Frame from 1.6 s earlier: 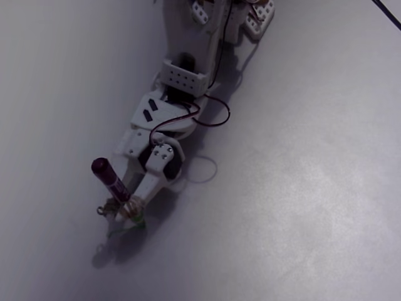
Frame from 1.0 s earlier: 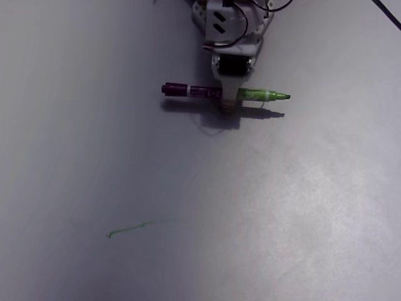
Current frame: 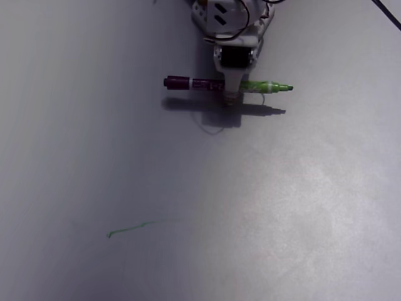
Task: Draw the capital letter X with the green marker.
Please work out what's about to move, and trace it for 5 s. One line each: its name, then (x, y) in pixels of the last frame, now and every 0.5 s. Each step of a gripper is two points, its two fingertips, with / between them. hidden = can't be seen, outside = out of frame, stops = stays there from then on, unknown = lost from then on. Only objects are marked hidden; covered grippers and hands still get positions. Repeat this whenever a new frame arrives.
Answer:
green and purple marker: (227, 85) (227, 85) (227, 85) (230, 85) (242, 86) (230, 87) (163, 93) (77, 95) (85, 110) (64, 126) (51, 140)
white robot gripper: (230, 103)/(230, 105) (230, 103)/(230, 105) (230, 103)/(230, 105) (233, 103)/(234, 105) (247, 102)/(248, 105) (232, 105)/(233, 108) (162, 117)/(163, 122) (57, 113)/(60, 117) (60, 125)/(65, 129) (37, 138)/(44, 149) (23, 152)/(34, 166)

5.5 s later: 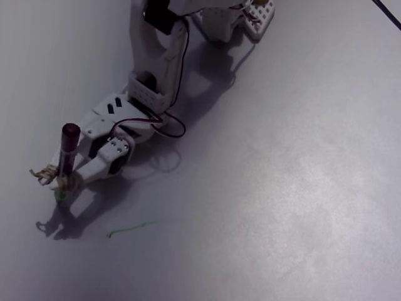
green and purple marker: (66, 167) (85, 163) (95, 174) (105, 184) (95, 177) (89, 169) (84, 155) (120, 151) (209, 140) (237, 94) (240, 85)
white robot gripper: (41, 181)/(52, 187) (63, 176)/(73, 182) (73, 190)/(84, 195) (84, 204)/(96, 208) (75, 194)/(90, 197) (68, 186)/(80, 190) (63, 170)/(76, 175) (107, 168)/(114, 173) (211, 159)/(211, 163) (239, 112)/(239, 114) (245, 103)/(245, 105)

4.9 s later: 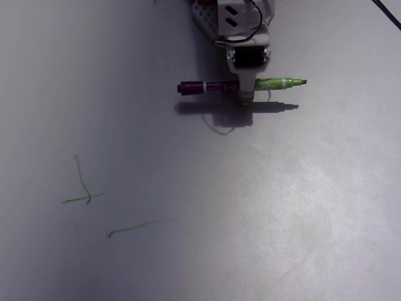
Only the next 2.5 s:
green and purple marker: (241, 85) (237, 85) (232, 85) stops
white robot gripper: (246, 103)/(246, 105) (241, 103)/(241, 105) (236, 102)/(236, 105) stops

